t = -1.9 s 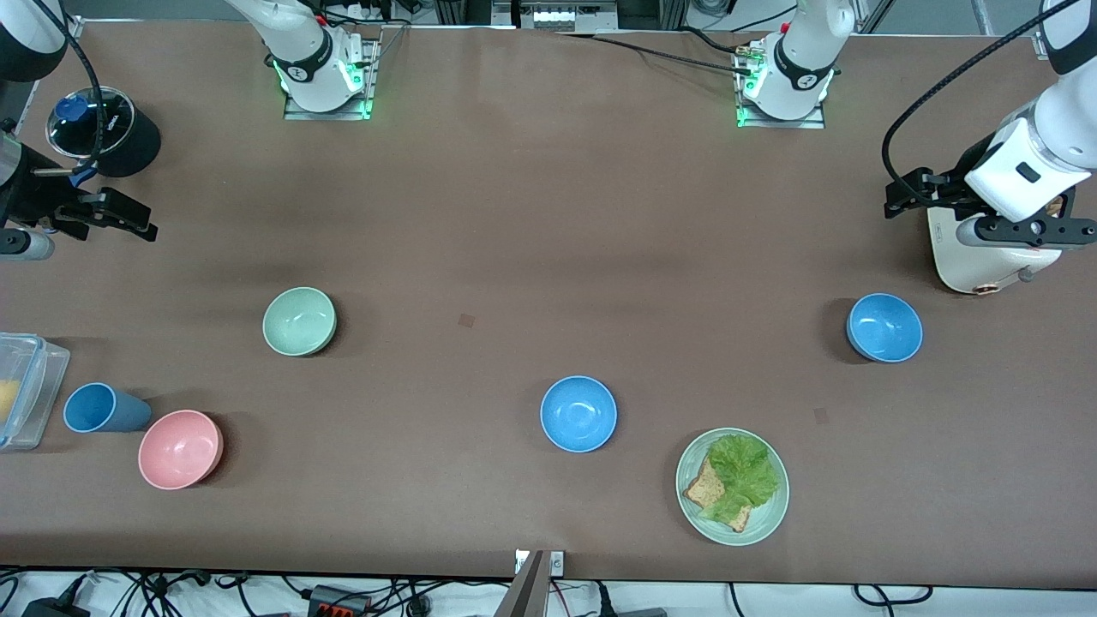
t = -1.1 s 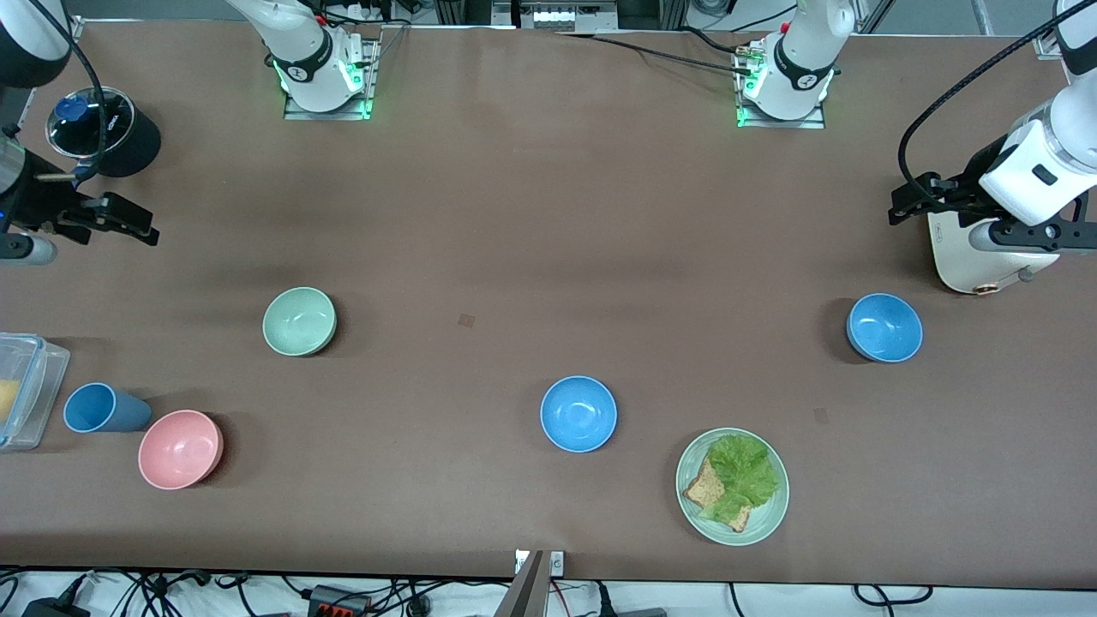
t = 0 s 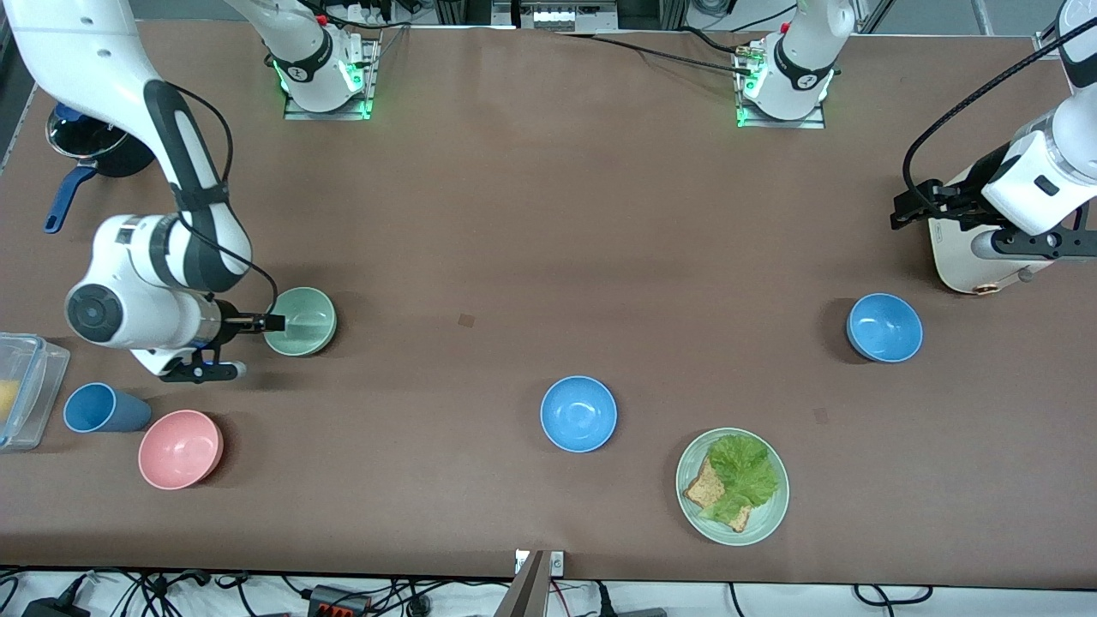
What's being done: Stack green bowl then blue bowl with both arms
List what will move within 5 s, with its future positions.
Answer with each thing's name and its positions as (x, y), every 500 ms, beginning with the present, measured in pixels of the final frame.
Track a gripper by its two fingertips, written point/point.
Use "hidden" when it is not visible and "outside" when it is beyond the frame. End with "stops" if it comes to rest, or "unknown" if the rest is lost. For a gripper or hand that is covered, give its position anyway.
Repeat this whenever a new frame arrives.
green bowl: (298, 320) (298, 320) (302, 324) (367, 314) (434, 300) (501, 286) (542, 278) stops
blue bowl: (885, 327) (885, 327) (885, 327) (885, 327) (885, 327) (885, 327) (885, 327) (885, 327) (885, 327) (874, 323) (862, 319)
robot's left gripper: (895, 223)/(958, 225) (895, 223)/(958, 225) (892, 223)/(955, 225) (895, 222)/(958, 223) (892, 225)/(954, 226) (890, 246)/(948, 245) (900, 296)/(951, 298) (888, 319)/(935, 325) (898, 322)/(942, 331) (887, 327)/(921, 334) (898, 330)/(903, 331)
robot's right gripper: (234, 325)/(279, 324) (256, 326)/(287, 325) (271, 326)/(274, 326) (338, 321)/(340, 320) (449, 286)/(452, 286) (501, 281)/(503, 280) (501, 289)/(517, 287) (367, 301)/(419, 306) (222, 309)/(275, 319) (100, 294)/(159, 299) (69, 274)/(132, 275)

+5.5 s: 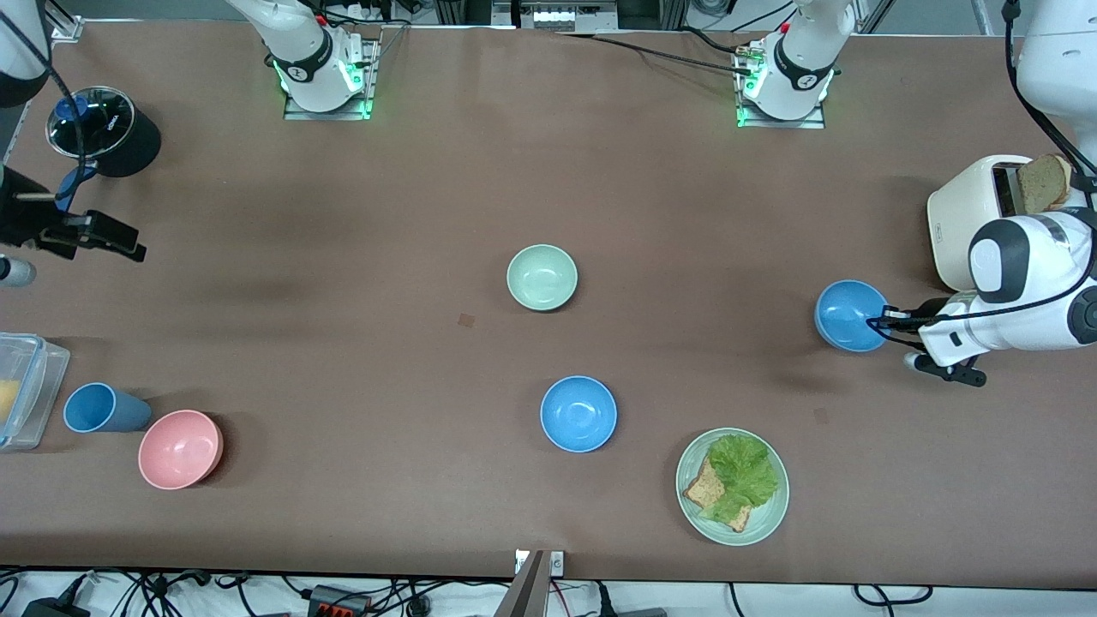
blue bowl: (852, 315) (770, 295) (639, 286) (565, 286) (554, 278) (544, 269) stops
robot's left gripper: (879, 323)/(881, 324) (799, 298)/(801, 298) (668, 276)/(670, 275) (588, 268)/(590, 267) (571, 260)/(573, 259) (565, 252)/(566, 250) (565, 254)/(567, 253) (567, 259)/(571, 256) (588, 279)/(607, 263) (662, 300)/(691, 282) (724, 308)/(773, 294)
robot's right gripper: (77, 253)/(139, 255) (85, 234)/(146, 236) stops

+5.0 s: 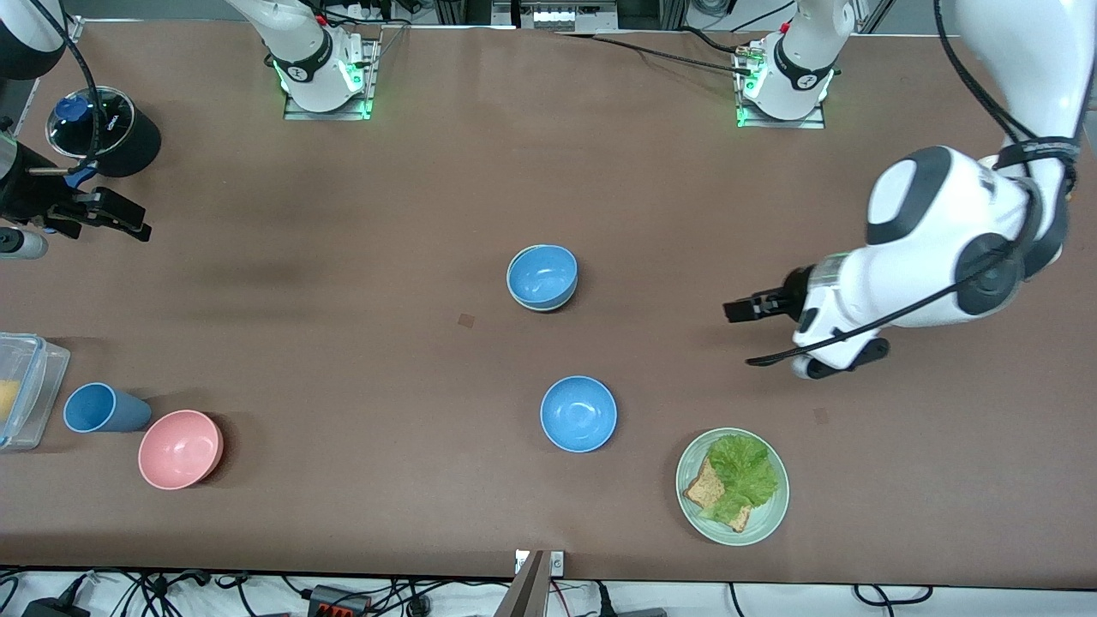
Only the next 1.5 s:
robot's left gripper: (727, 309)/(776, 295) (800, 308)/(853, 306) (890, 249)/(953, 249) (863, 237)/(925, 240)

